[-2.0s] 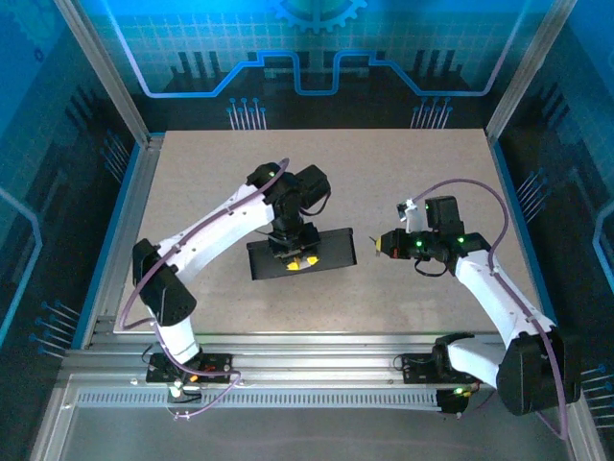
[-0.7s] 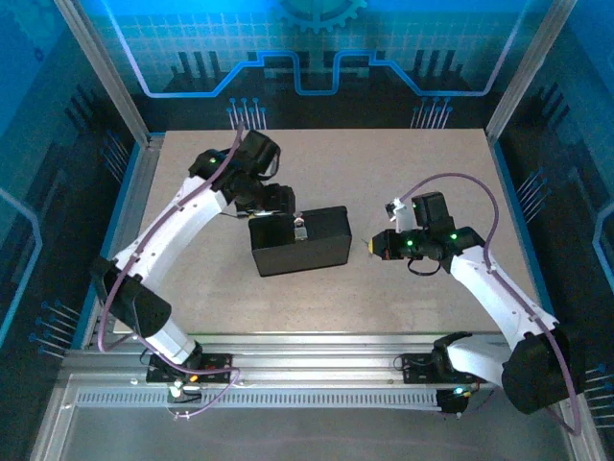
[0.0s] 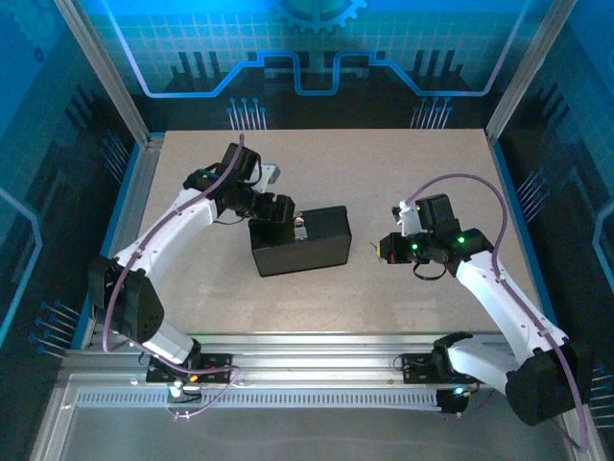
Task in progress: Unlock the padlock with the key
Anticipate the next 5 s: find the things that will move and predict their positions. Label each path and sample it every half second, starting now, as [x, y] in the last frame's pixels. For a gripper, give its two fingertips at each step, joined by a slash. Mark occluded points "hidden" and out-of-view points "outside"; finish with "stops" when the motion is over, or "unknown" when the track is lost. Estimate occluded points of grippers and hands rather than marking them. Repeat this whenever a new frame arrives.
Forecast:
black metal box: [300, 241] [300, 245] [303, 250] [304, 251] [304, 251] [304, 251] [304, 251] [305, 251] [318, 247] stops
small brass padlock: [298, 220] [296, 224] [300, 229] [300, 230] [300, 230] [301, 231] [305, 233] [311, 234] [328, 230] stops
silver keys on a ring: [377, 251] [378, 251] [378, 251] [378, 252] [376, 251] [373, 250] [371, 250] [370, 252] [348, 238] stops
robot's left gripper: [266, 211]/[290, 213] [263, 225]/[286, 226] [268, 238]/[290, 238] [285, 197]/[296, 219] [316, 215]/[306, 237] [311, 226]/[300, 248] [318, 234]/[307, 253] [320, 235]/[315, 245] [333, 230]/[329, 238] [335, 226]/[332, 234] [335, 224]/[331, 233]
robot's right gripper: [380, 249]/[380, 249] [381, 250]/[382, 250] [382, 249]/[382, 249] [381, 250]/[381, 250] [382, 248]/[382, 248] [376, 248]/[376, 248] [375, 250]/[375, 250] [373, 250]/[373, 250] [352, 235]/[352, 235] stops

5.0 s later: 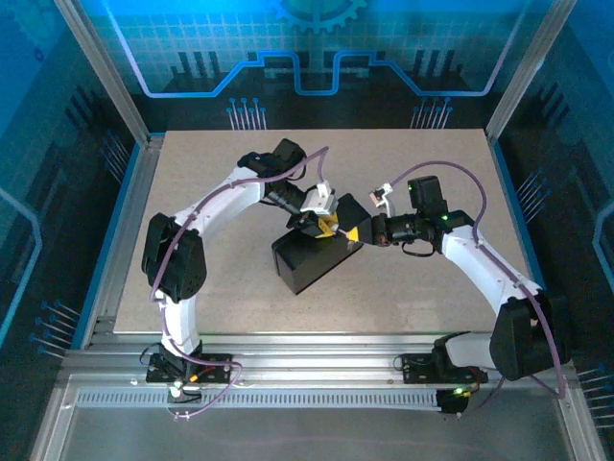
small brass padlock: [330, 226] [330, 226] [330, 226] [329, 226] [328, 226] [326, 224] [328, 227] [329, 229] [325, 224] [320, 219] [317, 215]
silver keys on a ring: [348, 238] [347, 238] [345, 238] [343, 238] [342, 238] [338, 236] [343, 244] [352, 259] [355, 272] [358, 285] [358, 290]
robot's left gripper: [335, 224]/[331, 233] [335, 224]/[332, 233] [334, 224]/[331, 233] [334, 225]/[331, 233] [333, 225]/[330, 234] [332, 222]/[328, 231] [328, 222]/[324, 231] [335, 227]/[331, 235] [330, 214]/[327, 223] [331, 204]/[326, 224] [345, 188]/[352, 203]
robot's right gripper: [351, 236]/[351, 236] [350, 236]/[350, 236] [350, 236]/[350, 236] [346, 236]/[346, 236] [343, 235]/[343, 235] [340, 232]/[340, 232] [339, 222]/[339, 222] [337, 219]/[337, 219] [364, 218]/[368, 221] [357, 276]/[368, 278] [358, 291]/[370, 288]

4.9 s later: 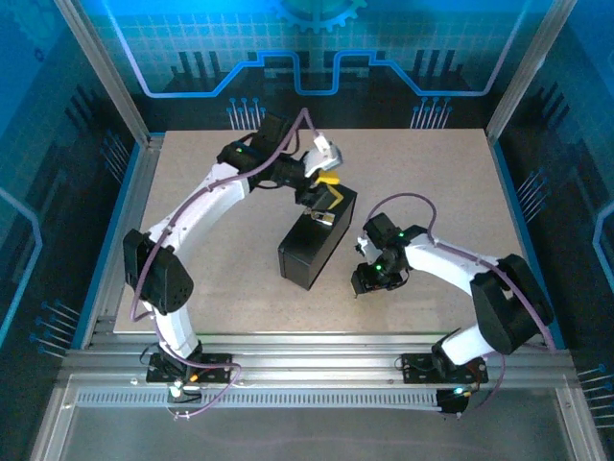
robot's left gripper: [338, 183]/[341, 199] [322, 208]/[335, 219] [317, 216]/[330, 225] [319, 218]/[332, 227] [319, 218]/[332, 227] [319, 219]/[331, 228] [317, 220]/[330, 229] [317, 219]/[330, 229] [322, 228]/[334, 238] stops
robot's right gripper: [358, 290]/[371, 287] [358, 289]/[364, 287] [361, 284]/[362, 284] [358, 280]/[364, 280] [359, 284]/[368, 284] [358, 284]/[368, 284] [359, 283]/[368, 284] [363, 284]/[367, 284] [360, 281]/[360, 281] [360, 273]/[369, 274] [356, 273]/[365, 273]

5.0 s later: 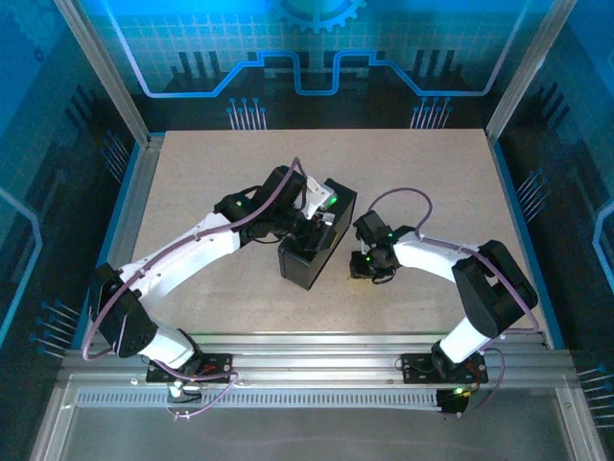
silver keys on a ring: [357, 279] [356, 278] [355, 278] [355, 277] [358, 273] [362, 253] [349, 242] [339, 240] [336, 241] [334, 240] [336, 221]
robot's left gripper: [322, 229]/[334, 238] [322, 229]/[334, 238] [321, 229]/[334, 238] [321, 229]/[333, 238] [321, 229]/[333, 238] [314, 224]/[326, 233] [322, 228]/[330, 239] [331, 234]/[335, 242] [334, 238]/[336, 241] [334, 240]/[334, 240] [329, 215]/[329, 215]
robot's right gripper: [356, 273]/[365, 273] [355, 264]/[365, 264] [355, 267]/[364, 267] [354, 269]/[359, 268] [357, 266]/[357, 266] [365, 250]/[365, 250] [351, 245]/[351, 245] [338, 244]/[338, 244] [338, 246]/[338, 246] [336, 246]/[336, 246] [341, 231]/[344, 226]

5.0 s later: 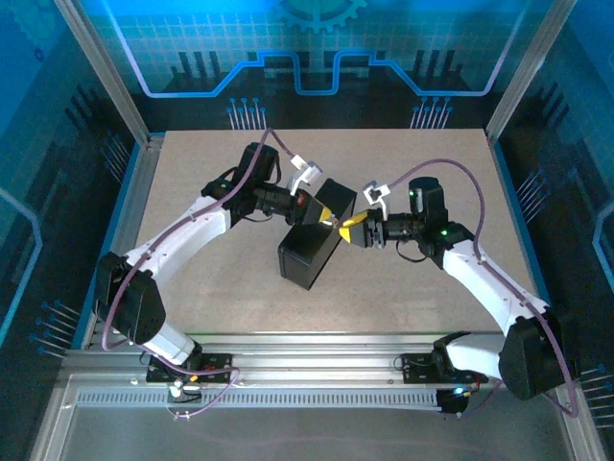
silver keys on a ring: [336, 221] [338, 213] [337, 213] [337, 213] [336, 211] [335, 210] [333, 209] [337, 214] [347, 224] [353, 232] [353, 235]
robot's left gripper: [329, 214]/[329, 214] [331, 206]/[332, 206] [330, 205]/[330, 205] [329, 204]/[329, 204] [328, 202]/[329, 202] [328, 201]/[328, 201] [327, 200]/[328, 200] [324, 203]/[328, 205] [317, 197]/[325, 208] [330, 202]/[329, 225] [331, 209]/[326, 229]
robot's right gripper: [341, 231]/[345, 225] [343, 211]/[346, 208] [341, 210]/[343, 208] [337, 213]/[339, 211] [337, 213]/[338, 212] [336, 211]/[336, 211] [336, 209]/[336, 209] [340, 213]/[340, 213] [355, 221]/[355, 221] [360, 235]/[360, 235] [359, 236]/[359, 236]

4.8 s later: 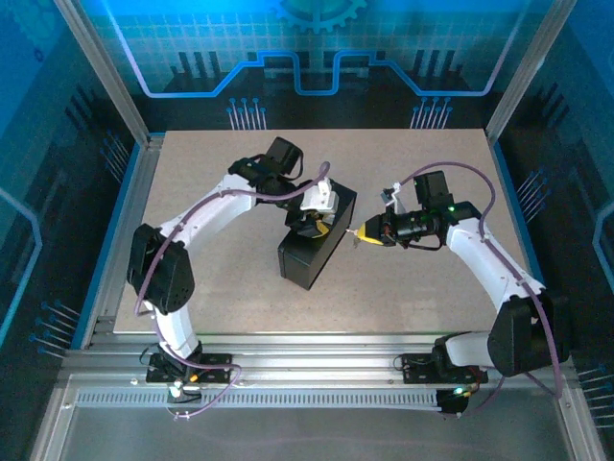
silver keys on a ring: [354, 236] [353, 233] [349, 228] [345, 223] stops
robot's left gripper: [330, 209]/[326, 230] [331, 215]/[327, 228] [331, 215]/[329, 223] [331, 214]/[329, 223] [332, 213]/[330, 222] [330, 214]/[328, 222] [329, 213]/[327, 221] [328, 209]/[327, 217] [329, 208]/[327, 217] [328, 210]/[327, 219] [327, 213]/[325, 221]
robot's right gripper: [360, 235]/[360, 235] [358, 233]/[358, 233] [354, 228]/[355, 228] [351, 223]/[351, 224] [349, 224]/[349, 224] [347, 225]/[347, 225] [345, 223]/[345, 223] [344, 221]/[344, 221] [344, 222]/[344, 222] [350, 221]/[350, 221] [349, 224]/[349, 224]

